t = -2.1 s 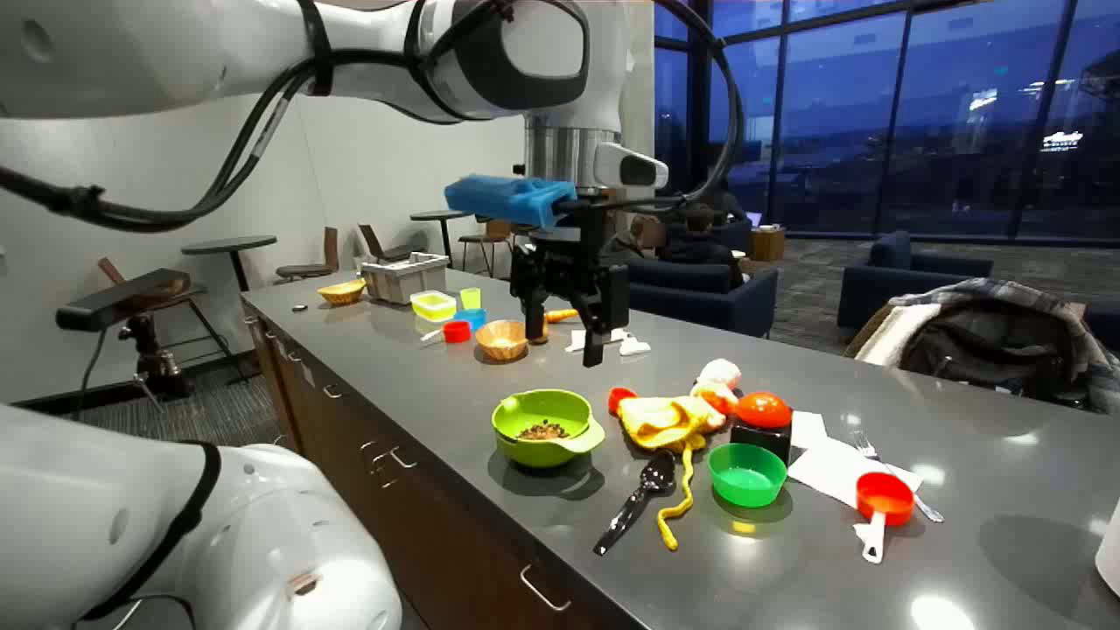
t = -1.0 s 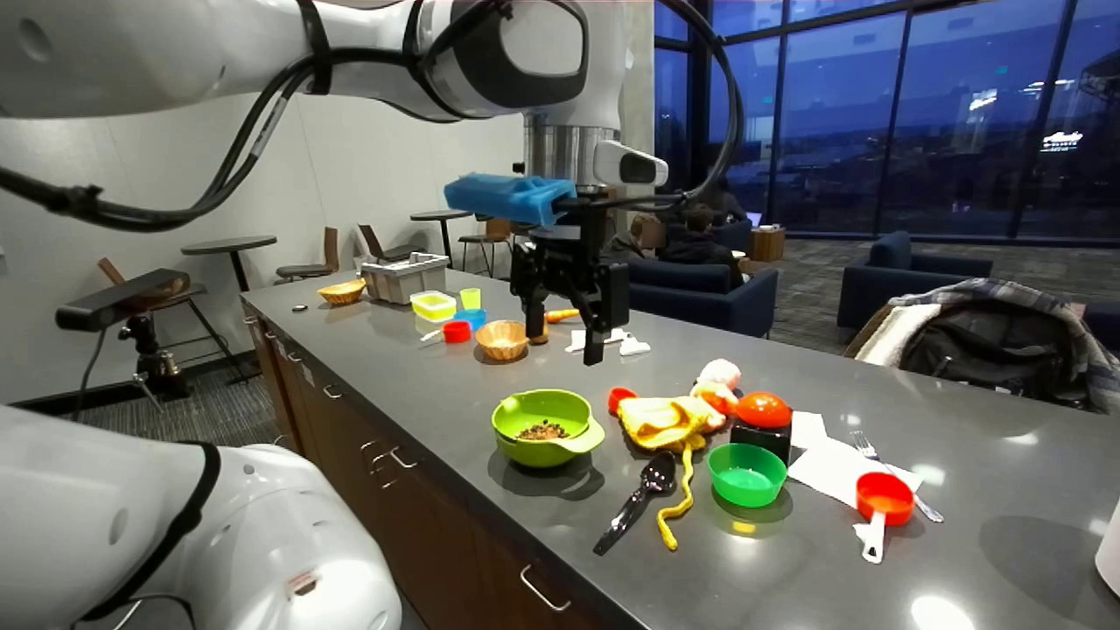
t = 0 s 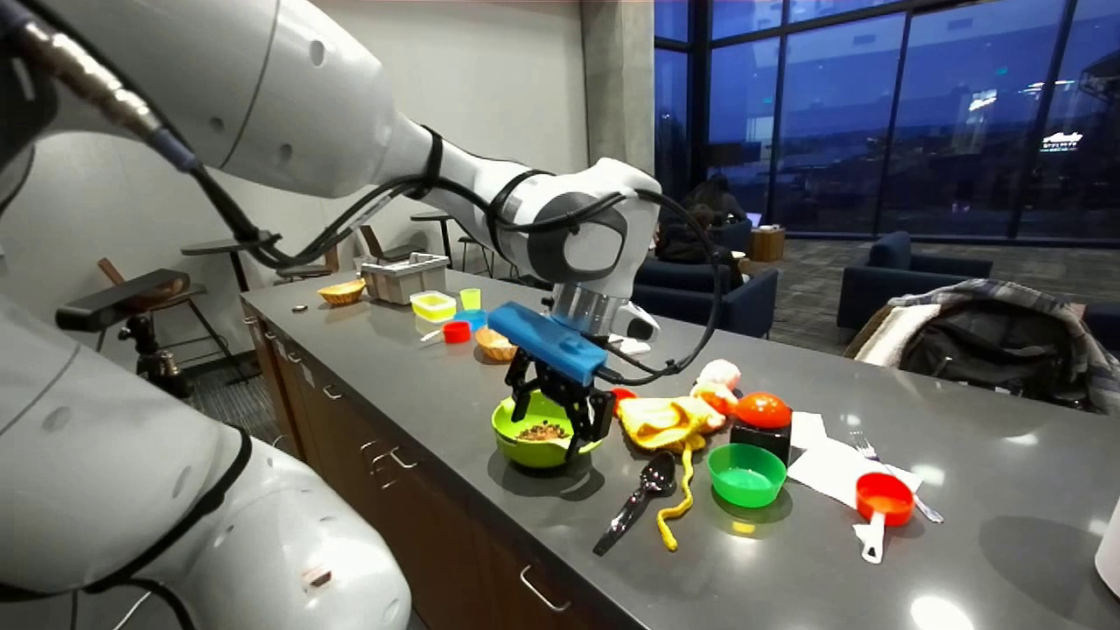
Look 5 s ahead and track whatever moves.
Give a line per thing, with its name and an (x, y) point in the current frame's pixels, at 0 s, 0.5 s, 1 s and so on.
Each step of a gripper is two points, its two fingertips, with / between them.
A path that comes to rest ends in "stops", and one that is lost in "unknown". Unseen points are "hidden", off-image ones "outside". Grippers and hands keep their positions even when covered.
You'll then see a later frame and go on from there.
gripper: (571, 456)/(521, 421) (571, 464)/(522, 428) (576, 466)/(528, 432) (600, 465)/(548, 440) (611, 444)/(557, 425) (619, 420)/(565, 411) (620, 417)/(566, 410) (620, 418)/(566, 411) (622, 428)/(568, 419) (623, 459)/(570, 443) (618, 480)/(567, 457)

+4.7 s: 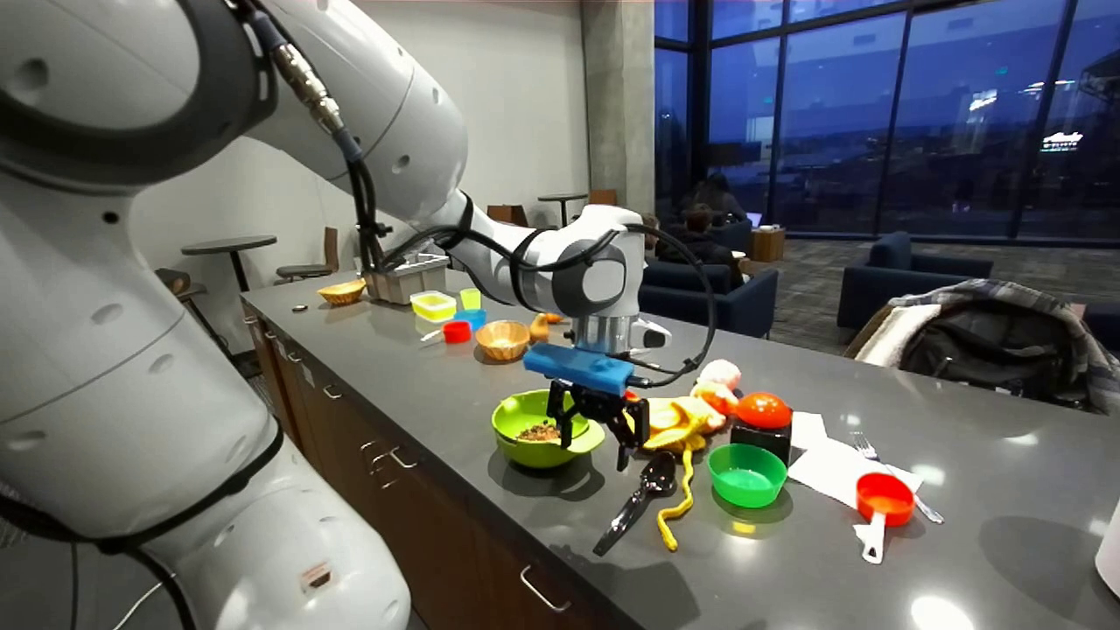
gripper: (622, 467)/(569, 448) (616, 486)/(565, 462) (610, 507)/(560, 480) (612, 524)/(562, 499) (620, 526)/(569, 505) (628, 521)/(575, 504) (641, 514)/(589, 498) (658, 516)/(606, 499) stops

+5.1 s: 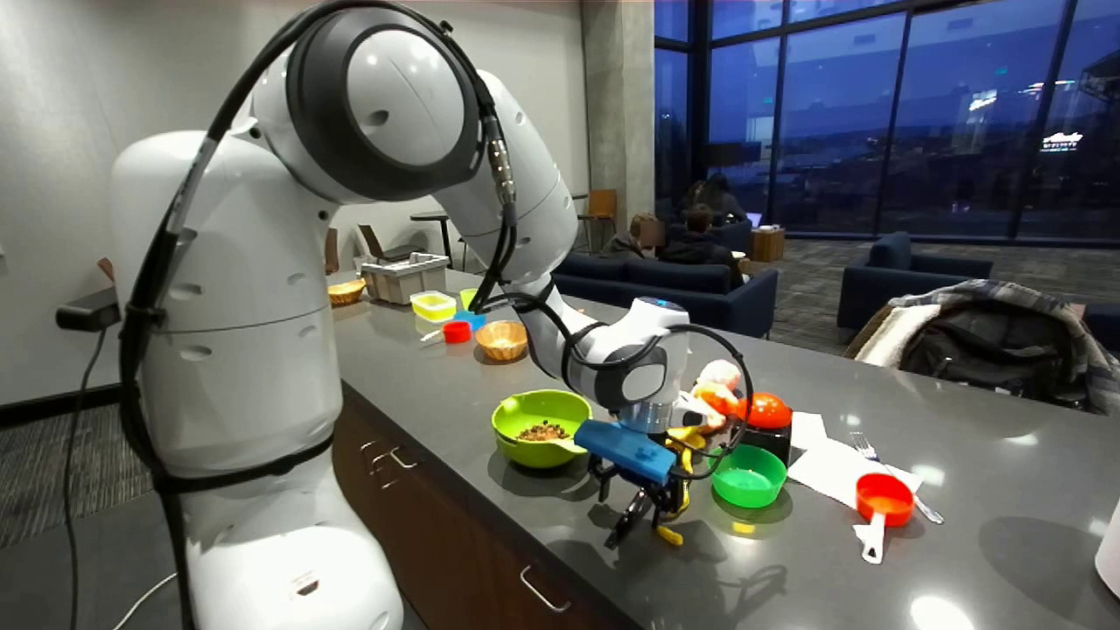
black plastic spoon: (646, 493) (646, 493) (646, 493) (646, 493) (646, 493) (646, 493) (644, 492) (633, 486) (623, 481) (635, 485) (625, 480)
gripper: (654, 524)/(606, 500) (651, 522)/(603, 499) (647, 521)/(598, 498) (642, 529)/(594, 505) (642, 529)/(594, 506) (644, 526)/(597, 505) (639, 522)/(598, 505) (616, 511)/(598, 504) (610, 509)/(598, 505) (627, 515)/(615, 511) (614, 515)/(601, 511)

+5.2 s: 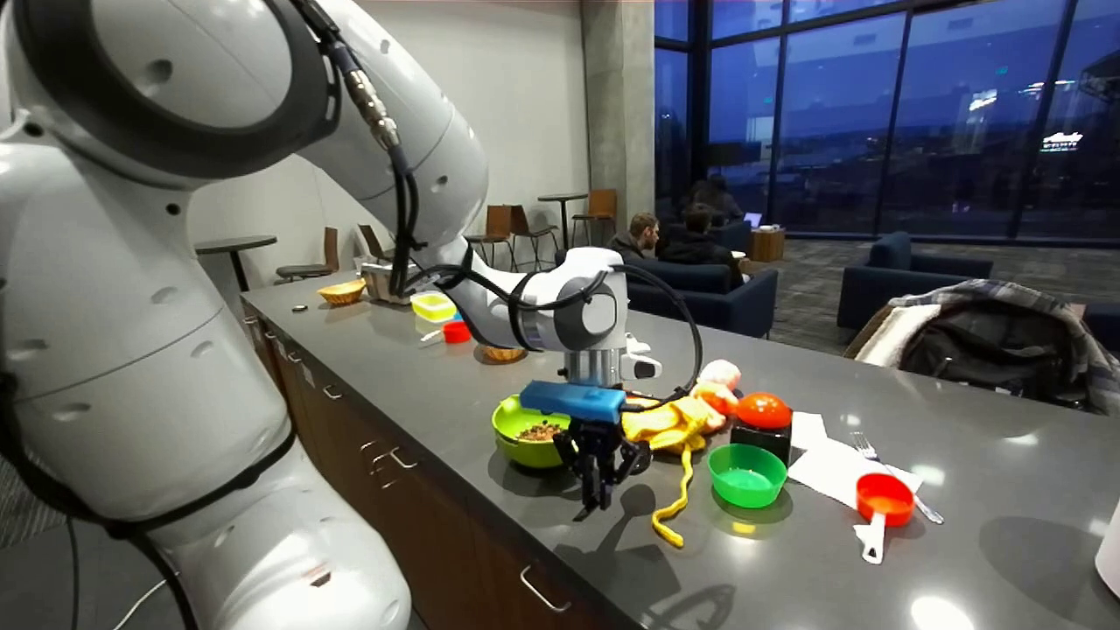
black plastic spoon: (618, 476) (588, 463) (564, 440) (555, 434) (555, 433) (553, 428) (549, 423) (552, 422) stops
gripper: (606, 506)/(592, 503) (579, 485)/(563, 483) (554, 458)/(538, 457) (546, 441)/(528, 442) (554, 434)/(537, 435) (553, 420)/(537, 421) (550, 405)/(535, 407) (558, 414)/(543, 415) (571, 421)/(557, 422) stops

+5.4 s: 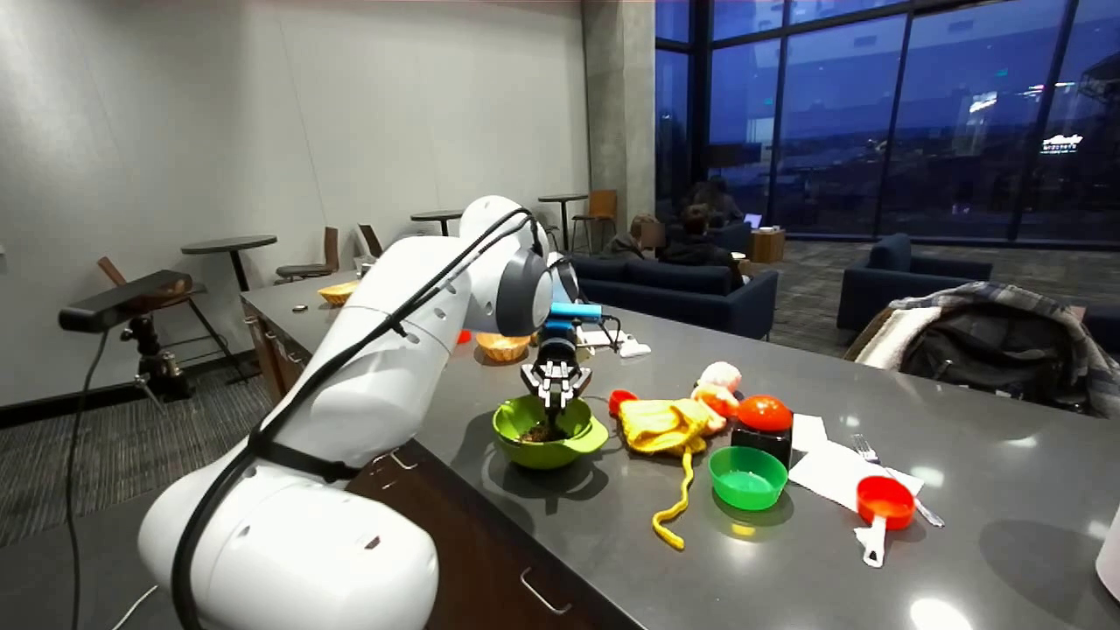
gripper: (562, 410)/(549, 409) (547, 402)/(534, 402) (547, 403)/(534, 403) (558, 406)/(545, 405) (576, 408)/(562, 408) (582, 411)/(568, 411) (581, 414)/(568, 413) (572, 412)/(559, 411) (554, 405)/(542, 405) (569, 401)/(541, 402) (597, 394)/(552, 395)

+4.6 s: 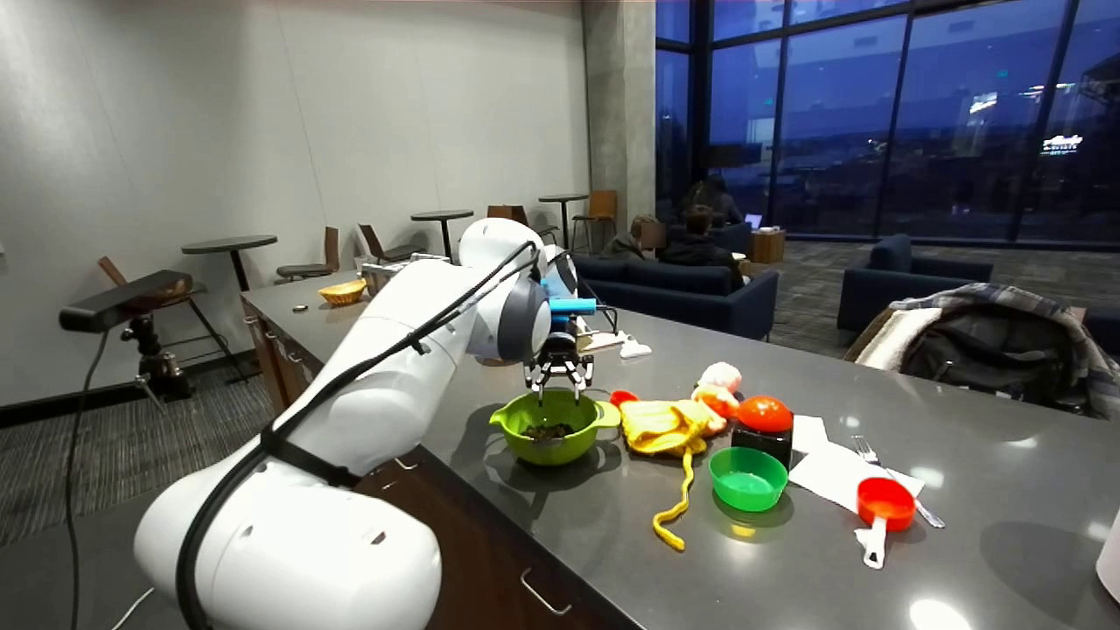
gripper: (575, 401)/(542, 401) (601, 394)/(556, 394) (606, 395)/(561, 389) (609, 403)/(567, 389) (575, 443)/(535, 419) (558, 473)/(516, 446) (549, 461)/(503, 434) (549, 458)/(502, 432) (558, 459)/(513, 434) (555, 462)/(528, 447) (541, 457)/(539, 456)

